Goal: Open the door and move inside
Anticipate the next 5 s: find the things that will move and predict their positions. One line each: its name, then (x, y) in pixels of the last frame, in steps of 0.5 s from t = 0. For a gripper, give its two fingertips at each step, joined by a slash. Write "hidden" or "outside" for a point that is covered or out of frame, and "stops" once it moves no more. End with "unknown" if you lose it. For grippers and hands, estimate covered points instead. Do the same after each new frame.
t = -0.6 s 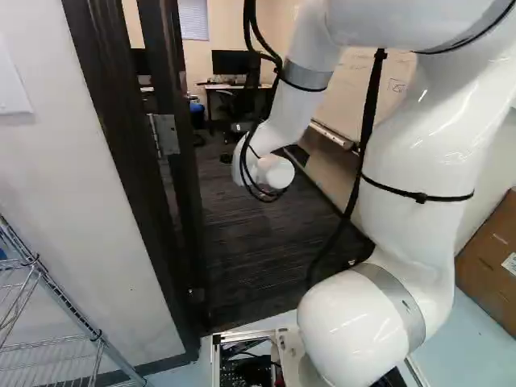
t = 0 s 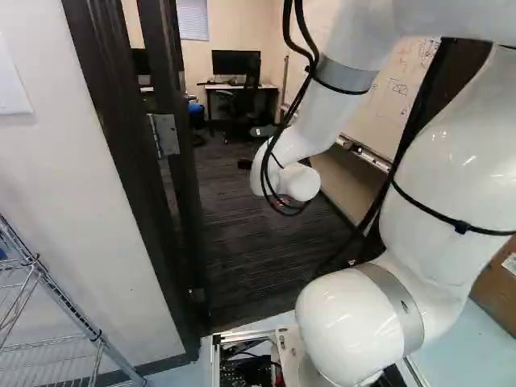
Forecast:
robot's right gripper: (243, 159)/(275, 157) (258, 167)/(291, 165) (265, 173)/(300, 172) stops

